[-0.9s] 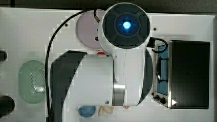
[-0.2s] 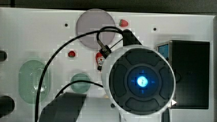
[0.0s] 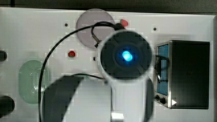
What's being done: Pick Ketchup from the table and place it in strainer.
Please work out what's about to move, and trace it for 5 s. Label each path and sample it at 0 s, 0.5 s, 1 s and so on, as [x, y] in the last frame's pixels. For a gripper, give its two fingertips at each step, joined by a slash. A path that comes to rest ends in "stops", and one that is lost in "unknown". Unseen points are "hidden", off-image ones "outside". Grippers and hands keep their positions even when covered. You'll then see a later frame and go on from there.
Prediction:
red ketchup bottle: hidden hidden hidden [101, 66] [101, 66] [101, 66] [101, 66] hidden [92, 65] [62, 76] [45, 79]
gripper: [120, 69]/[104, 52] [117, 65]/[101, 57] [115, 61]/[99, 60] [111, 63]/[97, 64] [111, 68]/[97, 70] [110, 67]/[97, 69] [108, 66]/[99, 68] [108, 68]/[98, 70] [102, 66]/[88, 68] [67, 75]/[53, 75] [35, 83]/[22, 83]

